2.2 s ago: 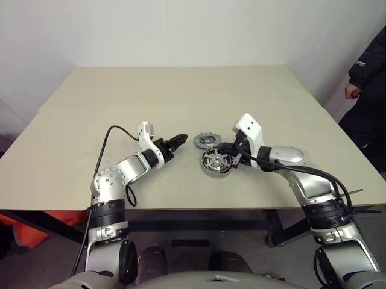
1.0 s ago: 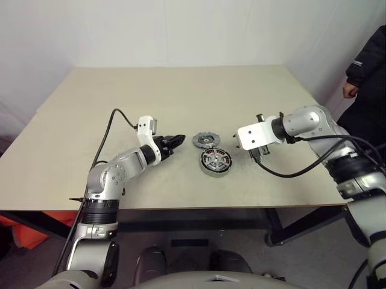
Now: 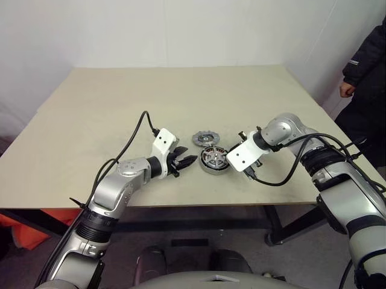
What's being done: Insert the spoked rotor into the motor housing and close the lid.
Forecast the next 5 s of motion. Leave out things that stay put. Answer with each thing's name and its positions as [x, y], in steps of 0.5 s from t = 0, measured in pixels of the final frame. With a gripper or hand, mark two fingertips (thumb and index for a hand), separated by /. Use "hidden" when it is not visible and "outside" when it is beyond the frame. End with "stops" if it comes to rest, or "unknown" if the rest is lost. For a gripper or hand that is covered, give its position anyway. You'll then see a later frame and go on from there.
spoked rotor: [215, 158] [216, 151] [210, 148] [197, 141] [188, 146] [186, 148] [186, 149] [185, 151] [183, 139] [200, 121] [209, 122]
motor housing with copper coils: [215, 160] [215, 154] [209, 150] [196, 144] [190, 149] [187, 151] [186, 152] [185, 153] [183, 141] [200, 124] [209, 126]
grey motor lid: [206, 138] [233, 134] [228, 140] hidden [218, 153] [217, 156] [217, 156] [215, 157] [211, 141] [222, 125] hidden
left gripper: [188, 149]/[198, 157] [185, 150]/[194, 156] [174, 151]/[183, 155] [158, 151]/[169, 153] [153, 150]/[164, 152] [152, 150]/[163, 151] [152, 148]/[163, 150] [153, 146]/[163, 148] stops
right gripper: [227, 152]/[233, 166] [225, 148]/[227, 163] [216, 144]/[217, 158] [200, 141]/[196, 152] [188, 146]/[184, 154] [184, 150]/[178, 157] [191, 146]/[179, 155] [203, 132]/[189, 142] [206, 132]/[195, 141] stops
hand on the left: [348, 95]/[343, 96] [344, 94]/[339, 95] [340, 93]/[335, 95] [341, 94]/[336, 95] [328, 92]/[323, 93] [272, 95]/[266, 96] [213, 116]/[205, 118] [188, 142]/[180, 143] [185, 131]/[179, 132] [201, 114]/[196, 115] [208, 115]/[203, 117]

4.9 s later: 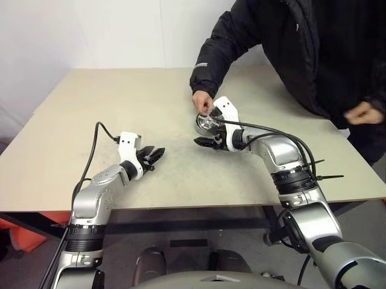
spoked rotor: [208, 121] [209, 124] [210, 124] [199, 123] [169, 124] [158, 128] stops
motor housing with copper coils: [208, 125] [210, 127] [211, 127] [214, 126] [217, 127] [218, 128] [219, 127] [217, 128] [218, 128] [221, 127] [223, 123]
left gripper: [154, 146]/[165, 148] [154, 146]/[164, 148] [153, 146]/[164, 148] [153, 146]/[164, 148] [154, 145]/[165, 148] [154, 145]/[164, 148] [148, 139]/[159, 140] [151, 137]/[159, 137] [149, 138]/[158, 138] [145, 140]/[156, 140] [145, 140]/[156, 139]
right gripper: [207, 129]/[194, 140] [208, 131]/[194, 141] [210, 132]/[197, 143] [211, 134]/[198, 144] [212, 134]/[199, 144] [212, 134]/[199, 143] [209, 132]/[196, 144] [210, 126]/[210, 138] [213, 125]/[214, 136] [216, 125]/[215, 135] [218, 123]/[217, 133]
hand on the left: [208, 113]/[203, 114] [207, 118]/[202, 119] [207, 119]/[201, 120] [199, 117]/[192, 117] [173, 117]/[165, 115] [204, 115]/[196, 116] [266, 94]/[256, 94] [334, 93]/[327, 94] [354, 94]/[348, 95] [359, 97]/[354, 98] [359, 96]/[353, 98]
hand on the right: [346, 115]/[349, 122] [244, 112]/[245, 122] [220, 117]/[219, 130] [226, 114]/[226, 127] [264, 107]/[266, 117] outside outside outside outside outside outside

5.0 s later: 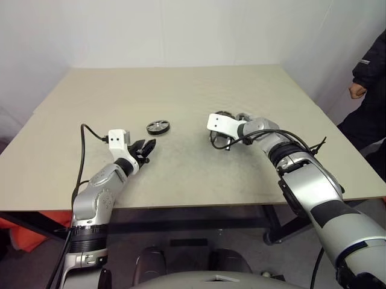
spoked rotor: [158, 127] [158, 127] [158, 127] [159, 127] [161, 127] [162, 127] [163, 127] [163, 127] [166, 128] [166, 126] [190, 116]
motor housing with copper coils: [223, 123] [223, 123] [211, 130] [203, 146] [201, 147] [201, 147] [202, 147] stops
grey motor lid: [243, 120] [244, 122] hidden hidden [229, 149] [229, 149] [230, 149] [230, 149] [230, 149] [230, 149] [235, 149]
left gripper: [145, 140]/[156, 139] [145, 140]/[156, 139] [147, 140]/[158, 140] [148, 141]/[158, 141] [147, 141]/[158, 141] [149, 138]/[157, 139] [154, 129]/[157, 131] [162, 125]/[163, 129] [163, 126]/[165, 128] [163, 126]/[164, 128] [183, 116]/[185, 117]
right gripper: [218, 123]/[217, 133] [218, 120]/[213, 131] [213, 128]/[208, 139] [206, 145]/[199, 155] [203, 146]/[196, 155] [204, 138]/[197, 147] [209, 123]/[201, 131] [215, 119]/[207, 126] [217, 119]/[209, 126] [217, 119]/[210, 126] [243, 135]/[238, 144]
hand on the left: [359, 96]/[353, 98] [359, 96]/[354, 98] [362, 96]/[356, 97] [362, 97]/[357, 99] [363, 99]/[357, 100] [364, 99]/[359, 101] [366, 100]/[361, 102] [367, 100]/[361, 102] [367, 100]/[361, 102] [367, 102]/[362, 104] [373, 103]/[367, 105]

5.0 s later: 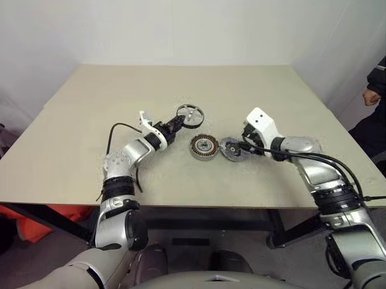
spoked rotor: [190, 116] [201, 132] [207, 143] [207, 143] [206, 143] [206, 143] [204, 143] stops
left gripper: [183, 116]/[185, 117] [195, 130]/[196, 132] [201, 141]/[201, 143] [200, 140]/[201, 143] [197, 138]/[197, 142] [193, 134]/[192, 140] [184, 130]/[182, 139] [178, 132]/[176, 140] [171, 134]/[169, 141] stops
right gripper: [243, 135]/[238, 144] [236, 148]/[230, 157] [233, 152]/[227, 162] [233, 151]/[227, 161] [231, 150]/[225, 161] [229, 150]/[223, 160] [221, 144]/[215, 154] [214, 141]/[207, 149] [206, 137]/[200, 144] stops
hand on the left: [373, 103]/[367, 105] [369, 104]/[363, 105] [371, 105]/[365, 107] [375, 106]/[370, 108] [375, 105]/[370, 107] [373, 104]/[367, 106] [366, 101]/[359, 103] [354, 97]/[347, 98] [343, 93]/[335, 93] [236, 102]/[228, 104] [185, 125]/[181, 129]

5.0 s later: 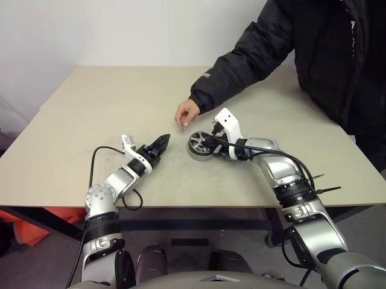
spoked rotor: [201, 143] [202, 138] [202, 138] [204, 136] [208, 134] [205, 134] [186, 131] [162, 130] stops
small metal ring: hidden hidden hidden hidden [194, 129] hidden hidden hidden [177, 144] [163, 162] [162, 159]
left gripper: [170, 134]/[169, 141] [170, 135]/[169, 141] [170, 136]/[169, 142] [170, 136]/[169, 142] [170, 137]/[169, 143] [171, 138]/[169, 144] [170, 138]/[168, 144] [167, 138]/[165, 143] [160, 139]/[159, 143] [156, 145]/[158, 147] [154, 150]/[159, 152]
right gripper: [204, 139]/[201, 143] [204, 137]/[202, 139] [205, 137]/[203, 139] [207, 135]/[205, 137] [211, 134]/[210, 136] [212, 133]/[209, 138] [214, 129]/[207, 139] [217, 130]/[209, 144] [219, 139]/[212, 153] [219, 140]/[211, 154] [217, 144]/[209, 157]
hand on the left: [185, 125]/[180, 129] [190, 127]/[182, 133] [193, 133]/[182, 142] [194, 135]/[190, 140] [199, 126]/[194, 128] [203, 122]/[196, 122] [184, 120]/[178, 120] [170, 124]/[164, 125] [182, 136]/[175, 136] [216, 125]/[207, 126] [321, 93]/[312, 95]

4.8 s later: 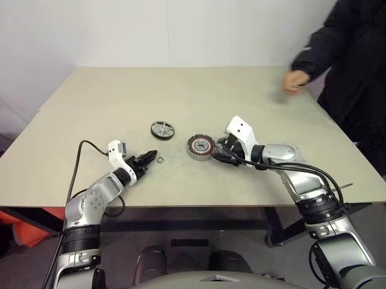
small metal ring: [160, 160] [164, 159] [163, 160] [163, 160] [164, 160] [166, 157] [169, 153] stops
left gripper: [154, 151]/[157, 152] [152, 149]/[161, 152] [160, 154]/[169, 161] [161, 155]/[168, 161] [161, 157]/[168, 161] [161, 158]/[166, 161] [159, 156]/[166, 160] [160, 152]/[171, 159] [161, 148]/[177, 157] [166, 147]/[178, 155] [168, 148]/[174, 152]
right gripper: [218, 142]/[211, 155] [213, 146]/[206, 161] [218, 157]/[212, 169] [217, 154]/[211, 167] [217, 152]/[210, 166] [216, 151]/[209, 164] stops
hand on the left: [295, 92]/[286, 92] [373, 96]/[365, 100] [354, 100]/[349, 102] stops

